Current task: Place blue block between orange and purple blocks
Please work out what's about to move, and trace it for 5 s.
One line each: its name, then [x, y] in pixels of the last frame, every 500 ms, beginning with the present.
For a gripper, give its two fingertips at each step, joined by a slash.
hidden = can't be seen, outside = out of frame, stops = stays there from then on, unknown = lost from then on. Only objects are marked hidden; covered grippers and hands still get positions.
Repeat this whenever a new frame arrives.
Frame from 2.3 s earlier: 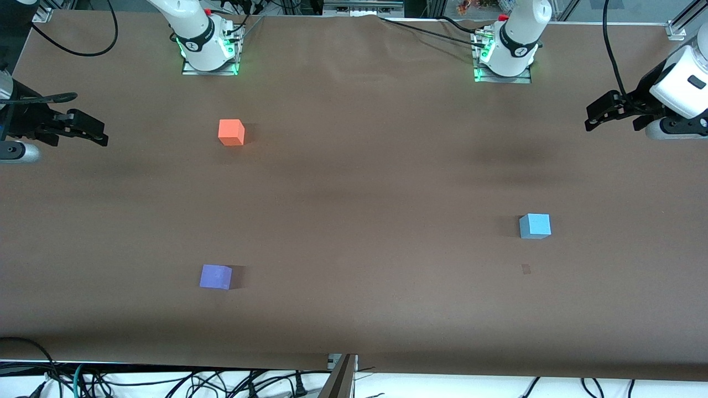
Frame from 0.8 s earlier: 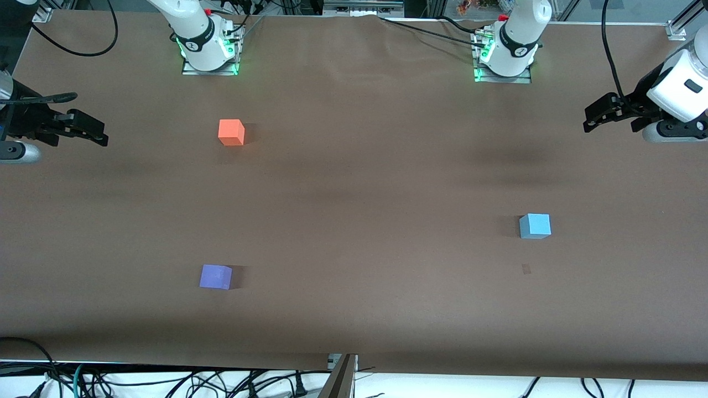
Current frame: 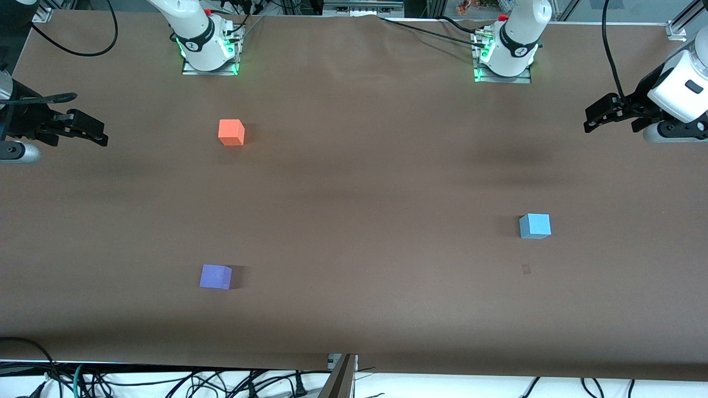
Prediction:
light blue block: [535, 226] [535, 226] [535, 226] [535, 226] [535, 226] [535, 226] [535, 226] [535, 226] [534, 226] [533, 226] [518, 225]
robot's left gripper: [587, 128]/[631, 127] [587, 129]/[630, 128] [588, 130]/[631, 128] [588, 130]/[632, 129] [574, 158]/[615, 157] [564, 196]/[601, 196] [537, 223]/[568, 223] [531, 224]/[560, 222] [522, 221]/[551, 219] [522, 221]/[546, 220] [518, 219]/[534, 220]

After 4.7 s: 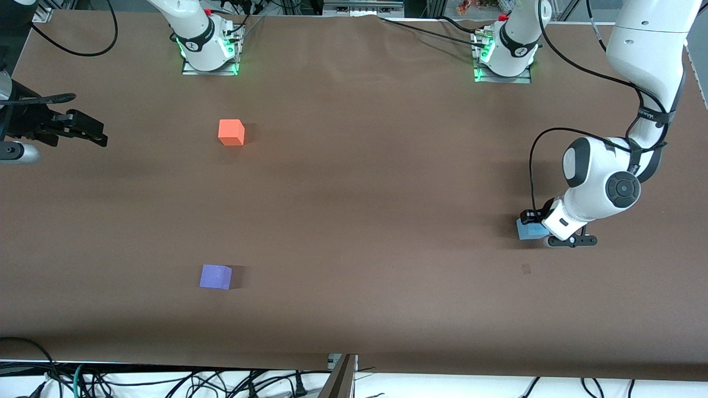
light blue block: [532, 227] [509, 223] [424, 216] hidden [341, 201] stops
robot's left gripper: [524, 221]/[542, 221] [504, 216]/[520, 218] [418, 205]/[435, 206] [342, 195]/[359, 193] [330, 199]/[355, 192] [398, 228]/[426, 213] [467, 197]/[505, 187] [558, 140]/[605, 132] [603, 130]/[649, 125] stops
robot's right gripper: [59, 142]/[104, 142] [58, 144]/[104, 144] [59, 145]/[104, 145] [59, 145]/[104, 145] [60, 146]/[105, 146] [75, 156]/[119, 155] [144, 183]/[183, 176] [253, 190]/[288, 184] [304, 193]/[335, 184] [325, 196]/[352, 186] [329, 196]/[356, 186]

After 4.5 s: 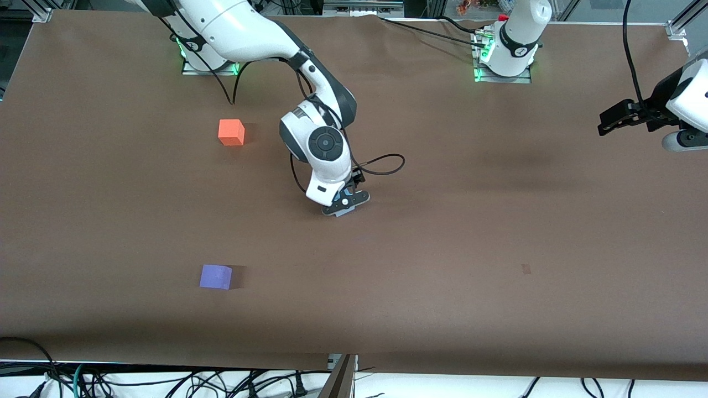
light blue block: [341, 201] [341, 201] [341, 201] [330, 206] [311, 214] [289, 222] [238, 233] [227, 216] [222, 204] stops
robot's left gripper: [601, 131]/[646, 127] [605, 131]/[650, 129] [620, 132]/[666, 130] stops
robot's right gripper: [326, 196]/[353, 186] [329, 196]/[356, 186] [328, 198]/[355, 187] [329, 200]/[355, 189] [331, 206]/[347, 199] [278, 229]/[297, 225] [230, 223]/[249, 223] [210, 210]/[228, 210] [211, 199]/[228, 198] [201, 199]/[232, 197] [159, 184]/[197, 180]

